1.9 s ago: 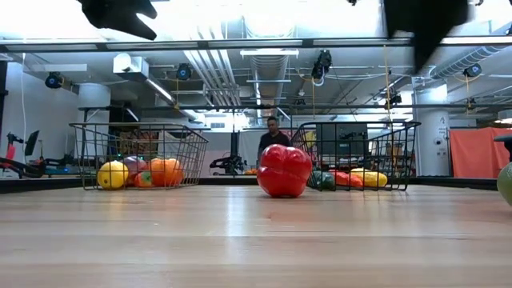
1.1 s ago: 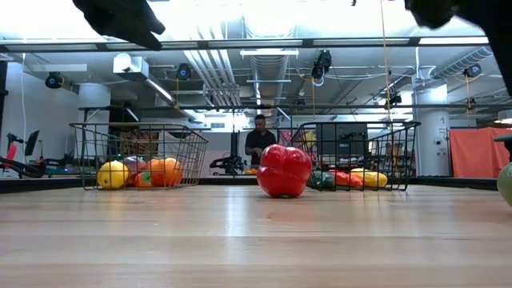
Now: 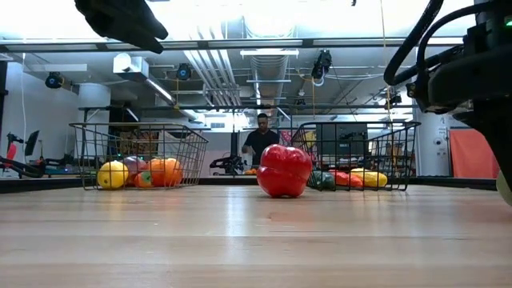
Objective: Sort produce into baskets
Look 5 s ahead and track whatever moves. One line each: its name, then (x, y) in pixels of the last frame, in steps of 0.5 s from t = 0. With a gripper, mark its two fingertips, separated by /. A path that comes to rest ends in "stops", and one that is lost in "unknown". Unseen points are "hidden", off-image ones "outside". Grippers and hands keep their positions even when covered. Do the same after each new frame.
green pear: (510, 184) (434, 144) (346, 91) (256, 39) (248, 58) (249, 58) (249, 59) (249, 61) (232, 68) (192, 80) (164, 101)
robot's left gripper: (161, 50)/(164, 37) (163, 53)/(166, 39) (177, 44)/(165, 12) (187, 29)/outside (218, 40)/outside (232, 66)/(241, 31) (252, 66)/(263, 27) (254, 67)/(260, 46) (248, 62)/(254, 41) (198, 68)/(205, 59) (168, 102)/(175, 101)
robot's right gripper: outside (504, 181)/outside (314, 93)/(332, 113) (233, 41)/(249, 43) (232, 67)/(248, 61) (232, 67)/(248, 60) (233, 67)/(248, 61) (231, 68)/(248, 62) (232, 60)/(256, 56) (239, 42)/(264, 44) (238, 42)/(264, 45)

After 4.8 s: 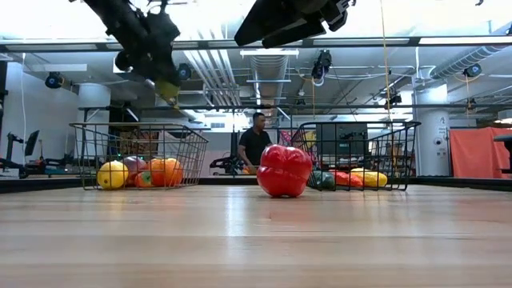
green pear: (167, 88) (161, 122) (165, 141) (176, 147) (181, 167) (182, 175) stops
robot's left gripper: (170, 87)/(178, 85) (166, 126)/(172, 127) (168, 144)/(174, 146) (174, 141)/(181, 144) (175, 140)/(184, 144) (180, 109)/(189, 108) (162, 75)/(166, 58) (158, 22)/outside (160, 16)/outside (158, 3)/outside outside
robot's right gripper: (238, 42)/(264, 45) (238, 42)/(264, 46) (238, 46)/(264, 49) (237, 46)/(264, 50) (238, 48)/(265, 52) (241, 54)/(268, 58) (238, 49)/(266, 55) (232, 40)/(263, 52) outside/(268, 32) outside/(454, 26) outside

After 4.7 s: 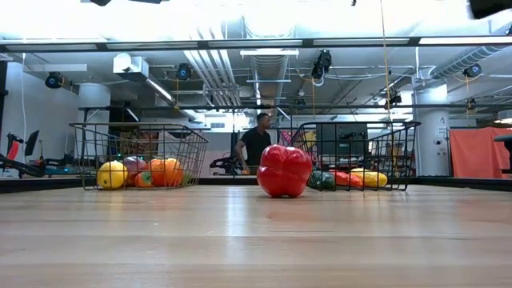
round orange fruit: hidden hidden hidden hidden hidden hidden hidden (460, 65) (328, 27) (318, 76) (331, 117)
robot's left gripper: outside outside outside outside outside outside (165, 12)/outside (166, 11)/outside (165, 13)/outside (166, 17)/outside (172, 7)/outside
robot's right gripper: outside outside outside outside outside outside outside outside/(499, 59) (291, 1)/(313, 33) (311, 75)/(332, 80) (322, 113)/(343, 114)

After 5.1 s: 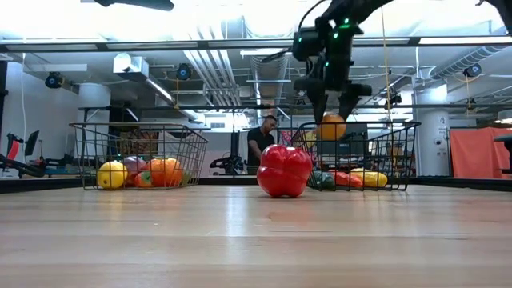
round orange fruit: (331, 128) (327, 145) (324, 152) (323, 161) (323, 171) stops
robot's left gripper: (171, 7)/outside (171, 7)/outside (170, 9)/outside (170, 9)/outside (170, 10)/outside (167, 21)/(168, 1) (166, 21)/(167, 0) (165, 23)/outside (13, 62)/outside outside outside
robot's right gripper: (321, 123)/(341, 124) (319, 143)/(339, 142) (314, 152)/(334, 152) (311, 152)/(334, 152) (312, 149)/(335, 149) (298, 82)/(319, 90) (316, 5)/(335, 40) (434, 21)/(435, 63) (476, 69)/(459, 96) (401, 70)/(400, 97) outside/(164, 41)

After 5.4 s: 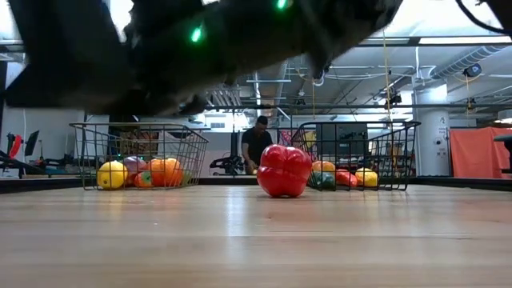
red apple: hidden hidden hidden hidden hidden hidden hidden (30, 144) (108, 32) (136, 8) (154, 1)
robot's right gripper: (7, 93)/(88, 104) outside/(22, 118) outside outside outside outside outside outside/(45, 150) (91, 22)/(139, 51) outside/(147, 19) outside

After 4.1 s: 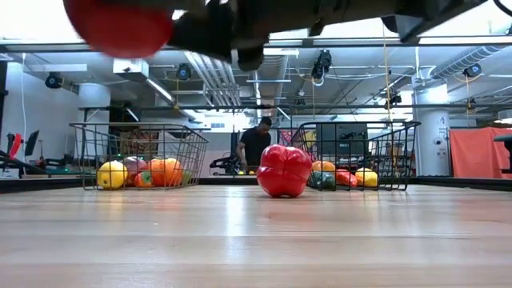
red apple: (120, 14) (138, 7) (156, 1) (174, 0) (192, 0) (207, 0) (211, 1) (209, 1) (207, 2) (209, 3) (212, 4)
robot's right gripper: outside/(144, 36) outside/(147, 18) outside outside outside outside outside outside outside outside outside

